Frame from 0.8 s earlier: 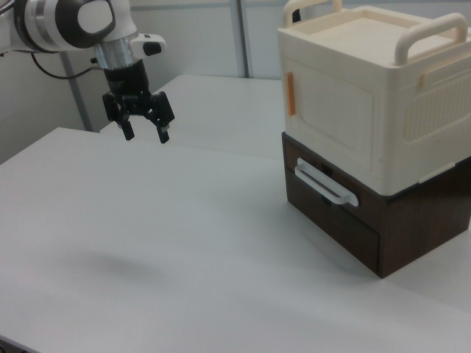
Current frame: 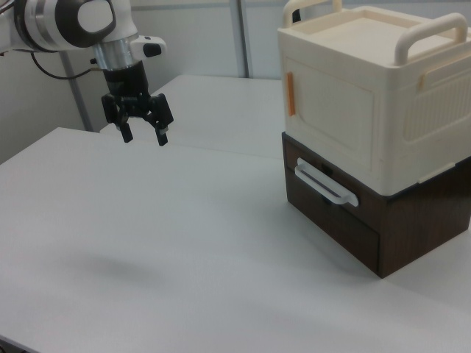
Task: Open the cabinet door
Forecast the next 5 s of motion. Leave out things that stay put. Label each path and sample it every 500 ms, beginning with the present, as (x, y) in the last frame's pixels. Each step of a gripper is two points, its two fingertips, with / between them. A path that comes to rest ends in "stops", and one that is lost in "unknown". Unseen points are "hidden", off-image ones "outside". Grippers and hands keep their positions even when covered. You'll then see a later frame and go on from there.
cream cabinet door with copper handle: (327, 113) (327, 113) (327, 113) (327, 113) (327, 113) (327, 113) (327, 113) (327, 113) (317, 119) (308, 125) (304, 128)
gripper: (163, 144)/(131, 142) (190, 134)/(164, 126) (242, 113)/(221, 99) (280, 95)/(258, 81) (295, 89)/(271, 76) (301, 89)/(285, 83) (295, 90)/(288, 88) (292, 90)/(288, 89) (267, 107)/(261, 105) (235, 115)/(211, 106) (202, 93)/(174, 83)

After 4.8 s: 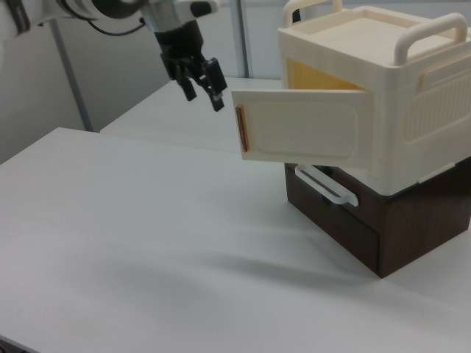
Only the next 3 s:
cream cabinet door with copper handle: (304, 128) (303, 129) (302, 130) (309, 139) (322, 154) (332, 167) (328, 166)
gripper: (219, 108)/(193, 99) (212, 60)/(183, 51) (249, 75)/(220, 66) (257, 108)/(222, 103) (241, 115)/(205, 110) (196, 130)/(162, 125) (167, 135)/(136, 131)

